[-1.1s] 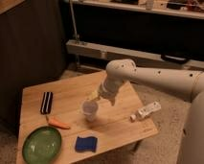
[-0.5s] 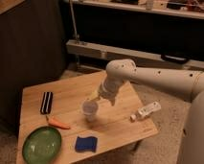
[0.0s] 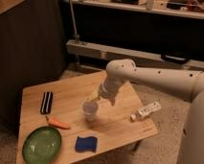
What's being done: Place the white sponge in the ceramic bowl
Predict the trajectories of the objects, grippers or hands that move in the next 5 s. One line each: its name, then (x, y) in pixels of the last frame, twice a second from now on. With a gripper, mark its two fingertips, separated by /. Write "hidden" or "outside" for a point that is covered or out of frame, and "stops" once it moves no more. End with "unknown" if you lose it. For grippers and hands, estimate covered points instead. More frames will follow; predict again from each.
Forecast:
robot's right gripper: (89, 101)/(110, 102) (89, 101)/(110, 102) (89, 101)/(109, 102) (85, 104)/(104, 96) (78, 108)/(95, 92) (78, 108)/(96, 92) (71, 126)/(84, 103) (73, 142)/(82, 116) (75, 151)/(82, 125) (76, 155)/(83, 129) (75, 155)/(82, 129)

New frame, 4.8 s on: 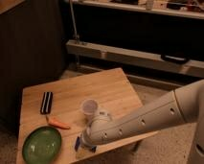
blue sponge: (86, 144) (86, 144) (86, 144) (86, 144) (88, 143) (87, 144) (83, 137) (70, 124) (55, 123) (46, 133) (43, 137)
robot's right gripper: (76, 155)/(83, 129) (75, 155)/(82, 130) (74, 156)/(81, 132) (73, 156)/(80, 133) (75, 149)/(78, 138) (77, 144)/(77, 142) (72, 136)/(73, 135) (63, 117)/(64, 115) (41, 118)/(42, 117) (23, 141)/(30, 129) (17, 148)/(31, 126)

